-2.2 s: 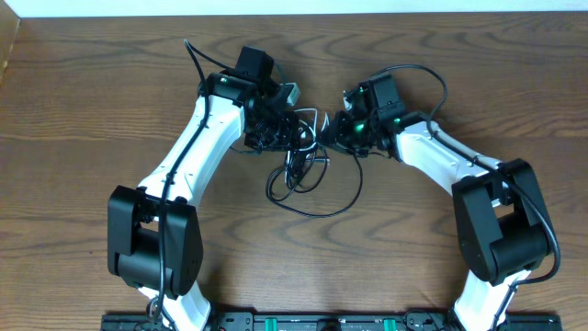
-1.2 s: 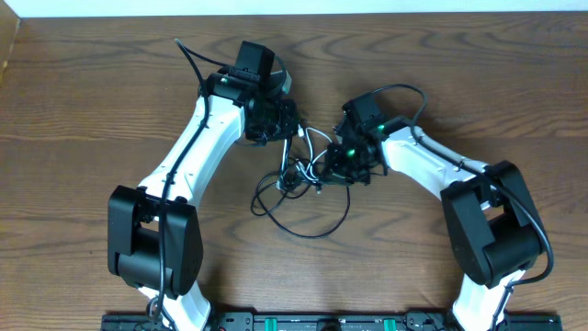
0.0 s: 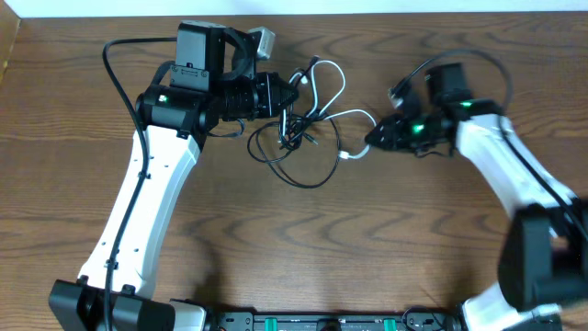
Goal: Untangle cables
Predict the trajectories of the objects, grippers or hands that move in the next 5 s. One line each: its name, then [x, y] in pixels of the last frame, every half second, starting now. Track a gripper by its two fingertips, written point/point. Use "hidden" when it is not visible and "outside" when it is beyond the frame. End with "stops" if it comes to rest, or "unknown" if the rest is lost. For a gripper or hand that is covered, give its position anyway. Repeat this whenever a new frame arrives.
black cable: [295, 142] [306, 131] [314, 139] [309, 154] [304, 154] [302, 154] [305, 154] [303, 154] [340, 147] [292, 172] [301, 154]
white cable: [325, 109] [334, 107] [340, 115] [331, 127] [326, 126] [322, 124] [325, 123] [333, 109] [372, 101] [293, 144] [307, 121]
robot's left gripper: [295, 94]/[297, 93] [312, 89]/[313, 89] [323, 95]/[324, 96] [321, 104]/[322, 104] [318, 105]/[319, 105] [317, 105]/[319, 105] [313, 109]/[314, 109] [292, 124]/[293, 124] [292, 136]/[293, 136] [288, 137]/[290, 137] [296, 130]/[297, 130]
robot's right gripper: [368, 137]/[377, 138] [372, 110]/[388, 106] [354, 96]/[369, 99] [349, 99]/[358, 101] [341, 100]/[352, 108] [320, 101]/[326, 108] [332, 100]/[332, 100] [366, 68]/[366, 68] [436, 43]/[436, 43] [491, 35]/[491, 35] [418, 73]/[425, 78]

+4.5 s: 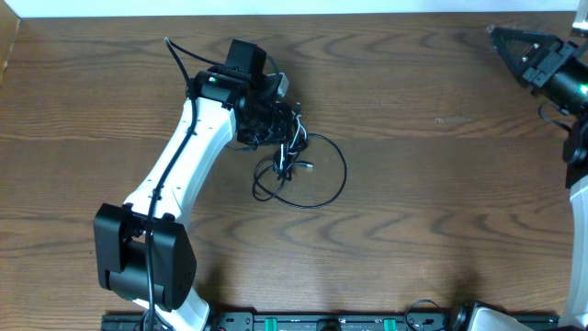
black cable: [292, 172] [301, 154] [301, 136] [292, 151] [301, 167] [301, 178] [300, 185] [300, 184] [337, 148] [362, 138] [383, 146]
white cable: [293, 144] [307, 121] [316, 106] [310, 117] [327, 137] [333, 155] [332, 162] [326, 164] [356, 119] [385, 109] [407, 98]
robot's left gripper: [288, 137]/[290, 137] [296, 130]/[297, 130] [299, 106]/[301, 106] [300, 115]/[301, 115] [310, 134]/[311, 135] [315, 147]/[316, 148] [316, 147]/[317, 148] [314, 146]/[315, 147] [287, 138]/[293, 140] [278, 147]/[300, 148] [280, 140]/[301, 142]
robot's right gripper: [491, 35]/[491, 35] [418, 73]/[425, 78] [367, 86]/[381, 85] [348, 100]/[363, 97] [341, 88]/[354, 82] [334, 112]/[345, 111] [331, 124]/[344, 126] [331, 134]/[331, 134] [372, 84]/[372, 84] [389, 75]/[389, 75] outside

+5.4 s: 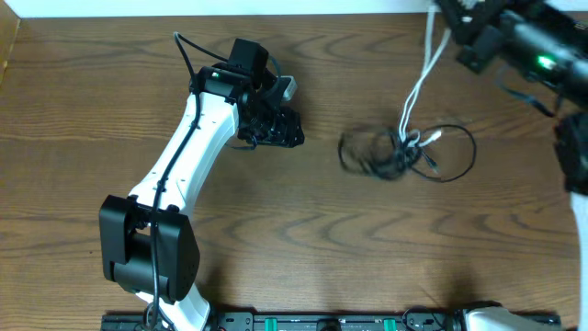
black cable: [400, 154] [369, 109] [329, 107] [337, 102] [344, 103] [340, 99] [337, 98] [335, 99] [327, 118] [326, 122] [314, 127]
white cable: [422, 88] [390, 54] [355, 74] [371, 63] [388, 56] [389, 55] [390, 55] [391, 57] [342, 131] [338, 129] [324, 145]
robot's left gripper: [280, 138]/[302, 140] [280, 138]/[302, 140] [295, 133]/[314, 136] [305, 127]/[324, 130] [318, 105]/[340, 103] [333, 114]/[353, 108] [334, 103]/[353, 94] [339, 112]/[354, 106] [315, 138]/[317, 137] stops
robot's right gripper: outside outside [374, 8]/[374, 8] outside outside outside outside outside outside outside [386, 51]/[395, 50]

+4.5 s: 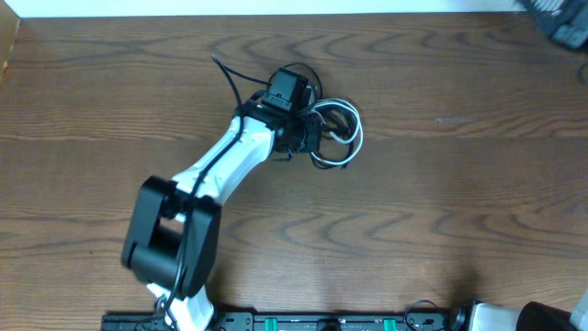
black cable: [326, 122] [314, 127] [303, 131] [308, 133] [299, 147] stops
white cable: [338, 129] [324, 145] [310, 162] [321, 162] [315, 170] [313, 173] [313, 173] [313, 173] [314, 174] [311, 161] [308, 144]
robot's left gripper: [312, 141]/[314, 141] [313, 137]/[314, 137] [294, 102]/[295, 102] [310, 83]/[311, 83] [262, 111]/[264, 111] [254, 114]/[256, 114] [254, 114]/[255, 114] [254, 114]/[255, 114] [253, 116]/[255, 115] [252, 119]/[253, 119] [251, 120]/[253, 120]
robot's right gripper: outside [386, 51]/[395, 50] [370, 76]/[378, 76] [347, 92]/[357, 90] [306, 127]/[320, 124] [289, 150]/[302, 147] [290, 164]/[304, 160] [282, 170]/[290, 167] [291, 165]/[291, 165] [291, 162]/[291, 162] [305, 125]/[305, 125]

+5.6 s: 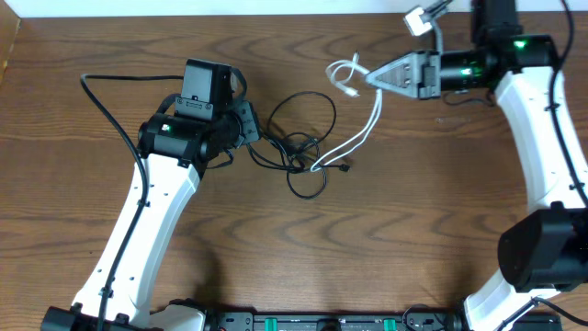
black cable: [296, 147] [295, 146] [295, 147] [295, 148] [303, 150] [308, 154] [312, 158] [310, 166] [301, 183] [295, 184] [294, 179]
white cable: [352, 112] [404, 120] [398, 135] [392, 149] [382, 147] [382, 152] [389, 153] [390, 154] [390, 153] [392, 152] [397, 150]
robot's left gripper: [246, 124]/[247, 124] [235, 124]/[237, 124] [235, 124]/[236, 124] [235, 124]/[236, 123] [265, 127]/[285, 129] [289, 132]/[321, 145] [318, 159]/[344, 177] [318, 153]/[341, 169] [319, 102]/[352, 127] [327, 138]/[351, 161] [327, 163]/[344, 183]
robot's right gripper: [373, 77]/[373, 77] [442, 91]/[442, 91] [390, 128]/[390, 128] [427, 115]/[427, 115] [410, 114]/[410, 114] [409, 120]/[409, 120] [417, 123]/[417, 123] [417, 124]/[417, 124] [417, 124]/[417, 124] [424, 124]/[424, 124] [427, 124]/[427, 124]

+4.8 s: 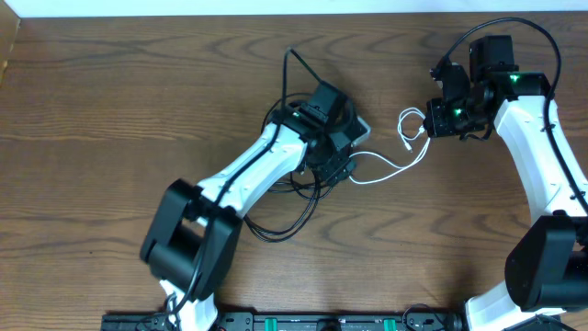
black cable: [294, 179] [293, 178] [293, 178] [293, 176] [292, 173] [295, 181] [294, 181] [292, 181] [290, 181] [285, 185] [281, 190]
white cable: [397, 150] [397, 150] [397, 150] [396, 148] [394, 145] [386, 118] [436, 106] [500, 98] [552, 90] [558, 84] [563, 78]
robot's left gripper: [329, 155]/[347, 176] [330, 158]/[347, 179] [332, 162]/[347, 180] [336, 172]/[343, 180] [340, 175]/[342, 176] [340, 169]/[342, 171] [331, 154]/[333, 156] [330, 156]/[332, 157] [330, 156]/[332, 157] [313, 145]/[343, 166] [295, 115]/[334, 133]
robot's right gripper: [427, 124]/[427, 124] [426, 124]/[426, 124] [426, 124]/[426, 124] [426, 124]/[426, 124] [420, 117]/[420, 117] [400, 98]/[400, 98] [410, 79]/[410, 79] [572, 13]/[572, 13] [571, 50]/outside [539, 30]/[581, 51] [441, 53]/[479, 64]

